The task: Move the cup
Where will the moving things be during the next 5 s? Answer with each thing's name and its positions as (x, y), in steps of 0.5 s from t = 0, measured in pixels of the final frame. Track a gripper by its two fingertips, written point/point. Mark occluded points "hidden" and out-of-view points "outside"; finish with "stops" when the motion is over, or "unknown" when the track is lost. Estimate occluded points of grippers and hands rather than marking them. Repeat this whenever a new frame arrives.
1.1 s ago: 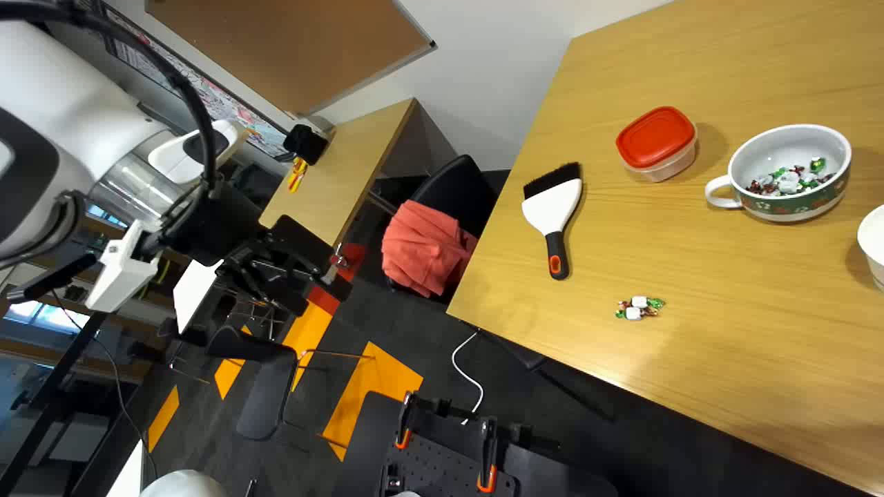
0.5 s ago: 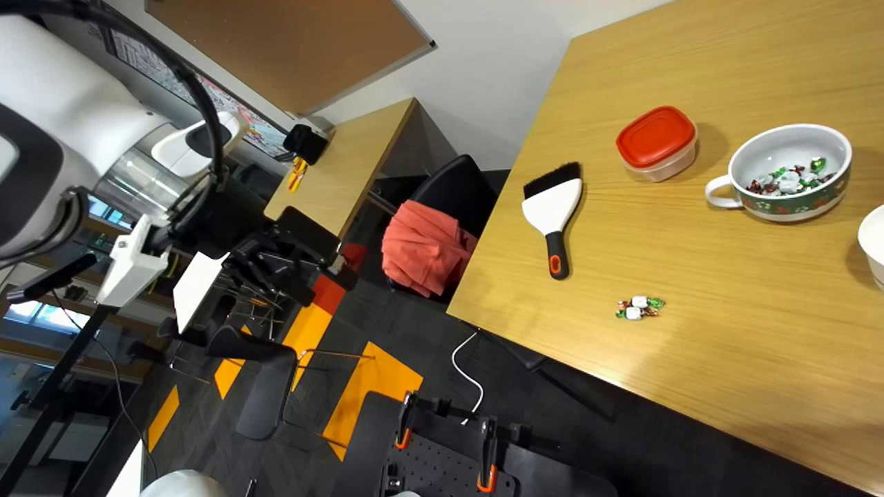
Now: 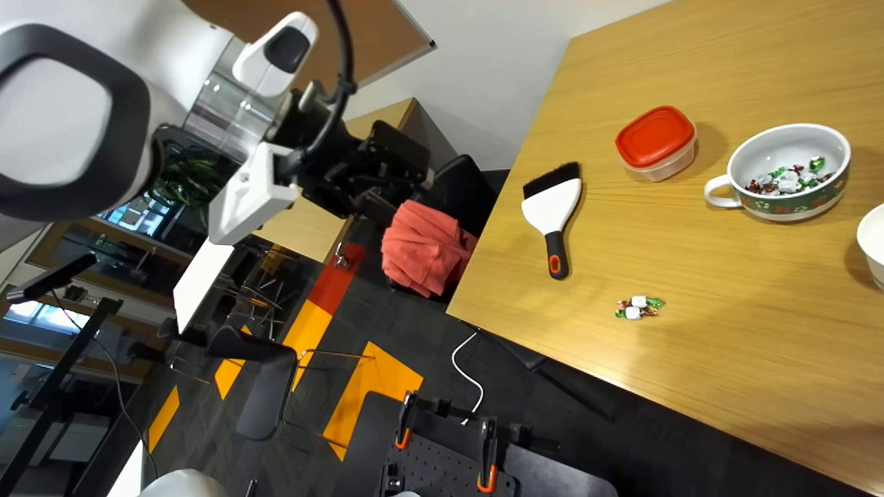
gripper: (443, 195)/(394, 218) (505, 156)/(447, 183) (512, 153)/(453, 180) (584, 128)/(520, 150) (681, 132)/(607, 150) (756, 138)/(670, 153) (750, 137)/(668, 149) (754, 149)/(681, 150) (777, 159)/(705, 157) (782, 160)/(718, 158) (763, 160)/(741, 159)

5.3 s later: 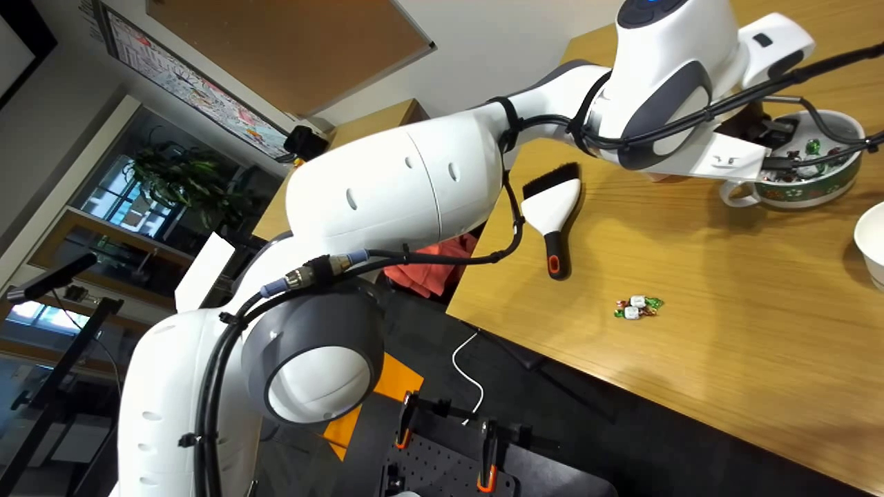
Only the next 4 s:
green and white cup with candies: (801, 160) (781, 164) (711, 175) (653, 199) (616, 217) (606, 220) (606, 215) (593, 222) (589, 224)
gripper: (754, 157)/(746, 157) (738, 160)/(731, 160) (675, 175)/(669, 175) (615, 207)/(610, 208) (579, 226)/(574, 229) (576, 233)/(571, 236) (579, 225)/(575, 228) (564, 232)/(560, 235) (565, 219)/(550, 230)

